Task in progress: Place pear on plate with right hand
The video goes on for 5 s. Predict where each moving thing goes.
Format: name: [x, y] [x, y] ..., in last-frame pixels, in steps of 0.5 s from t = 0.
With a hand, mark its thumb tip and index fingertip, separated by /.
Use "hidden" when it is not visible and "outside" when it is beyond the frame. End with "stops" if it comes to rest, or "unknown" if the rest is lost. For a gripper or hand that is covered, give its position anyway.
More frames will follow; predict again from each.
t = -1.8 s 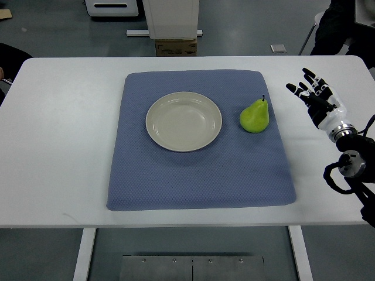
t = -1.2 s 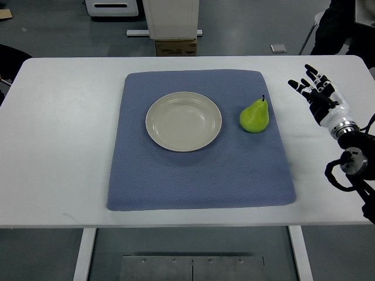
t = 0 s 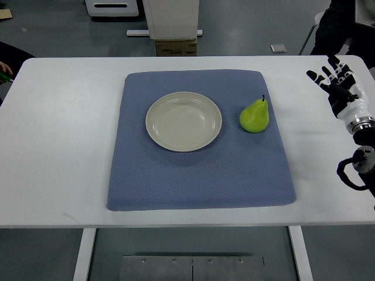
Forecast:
black and white robot hand: [308, 73]/[328, 54] [306, 74]/[328, 54] [291, 80]/[310, 58] [277, 86]/[294, 60] [259, 92]/[274, 63] [248, 100]/[262, 68] [243, 108]/[257, 76] [240, 118]/[252, 86] [238, 123]/[250, 91] [237, 125]/[249, 96] [236, 126]/[245, 101]

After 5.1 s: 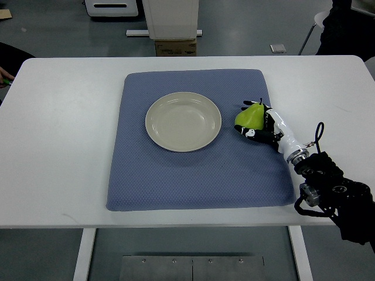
green pear: [250, 118] [247, 94] [234, 72] [198, 78] [189, 95] [193, 109] [195, 119] [199, 114] [200, 118] [201, 121] [202, 124]
black and white robot hand: [236, 126]/[244, 102] [232, 104]/[240, 77] [218, 84]/[225, 54] [183, 93]/[186, 61] [175, 111]/[175, 78] [179, 124]/[178, 92] [181, 133]/[181, 103] [185, 128]/[186, 96] [190, 125]/[192, 92] [195, 123]/[197, 87] [201, 121]/[204, 83]

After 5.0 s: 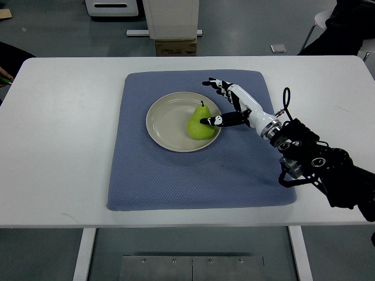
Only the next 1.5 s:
black and white robot hand: [200, 121]/[203, 83] [229, 110]/[234, 74] [250, 92]/[263, 61] [260, 82]/[279, 61]

